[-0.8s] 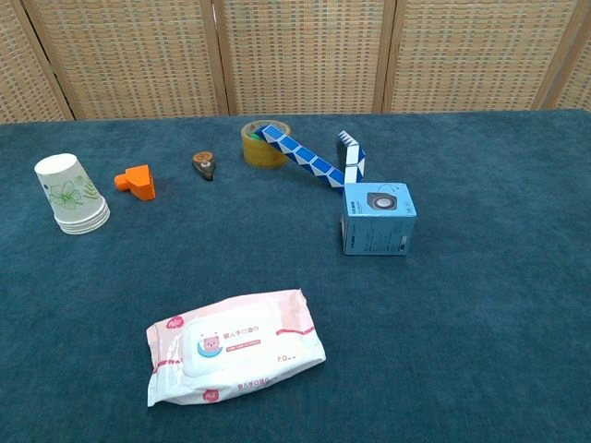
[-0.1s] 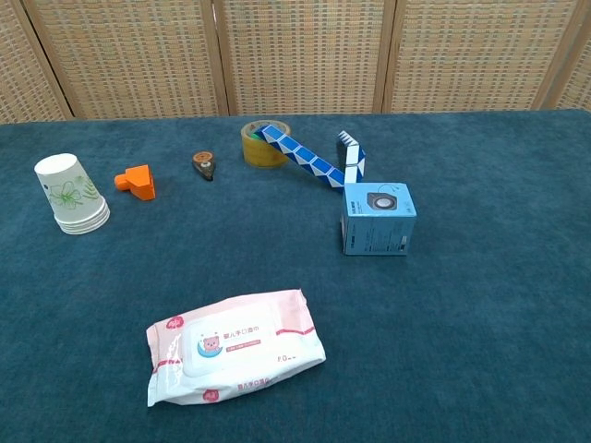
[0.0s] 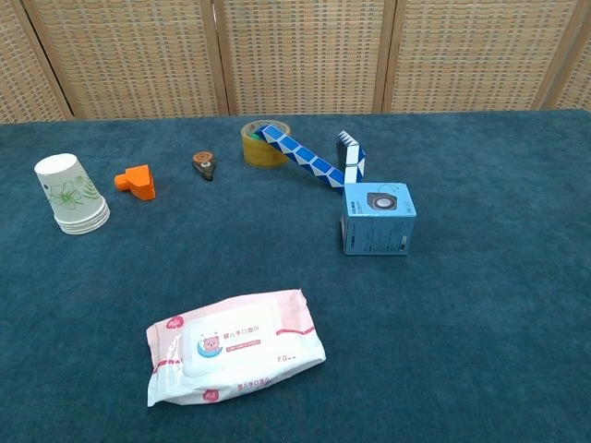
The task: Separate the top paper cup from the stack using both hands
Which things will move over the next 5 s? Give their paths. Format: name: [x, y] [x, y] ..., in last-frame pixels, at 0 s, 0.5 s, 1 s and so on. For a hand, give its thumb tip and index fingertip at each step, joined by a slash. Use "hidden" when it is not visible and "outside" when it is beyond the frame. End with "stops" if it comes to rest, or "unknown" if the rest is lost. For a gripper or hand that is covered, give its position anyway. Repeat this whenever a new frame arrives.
white floral paper cup stack: [71, 192] [71, 192] [71, 190] [71, 170] [88, 105] [196, 84] [326, 93] [378, 106] [392, 116] [400, 119] [404, 120]
white floral paper cup: [74, 197] [74, 197] [74, 196] [76, 175] [98, 111] [208, 85] [339, 92] [392, 105] [406, 117] [414, 118] [418, 118]
left robot hand: outside outside [50, 195]/[84, 152] [56, 177]/[72, 137] [72, 113]/[72, 78] [178, 87]/[172, 72] [308, 95]/[302, 86] [362, 106]/[353, 97] [377, 116]/[367, 106] [385, 123]/[373, 113] [389, 126]/[377, 116]
right robot hand: outside outside outside outside outside outside outside [547, 101]/[517, 41] [474, 111]/[447, 62] [447, 100]/[433, 72] [450, 97]/[444, 81]

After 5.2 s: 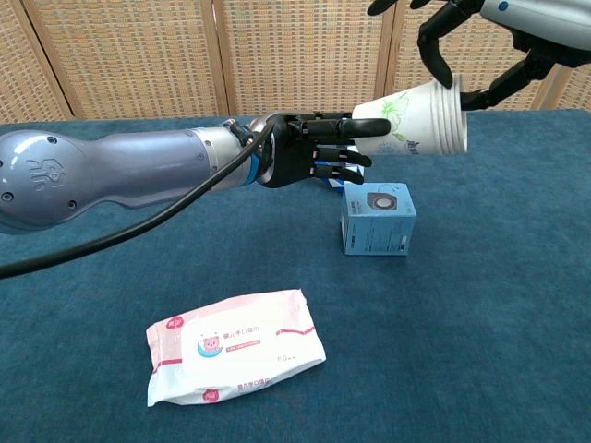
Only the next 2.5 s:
white floral paper cup stack: [404, 121] [361, 110] [261, 104] [120, 132] [53, 192] [60, 209]
white floral paper cup: [418, 119] [458, 108] [541, 134] [577, 208] [554, 247] [558, 272]
left robot hand: [390, 126]/[378, 116] [346, 115]/[335, 104] [245, 110]/[243, 85] [103, 138]/[119, 98] [28, 188]/[55, 138] [6, 166]/[42, 68]
right robot hand: [452, 102]/[449, 86] [499, 92]/[499, 77] [584, 114]/[582, 97] [589, 193]/[589, 177] [589, 214]/[589, 196] [589, 166]/[589, 125]

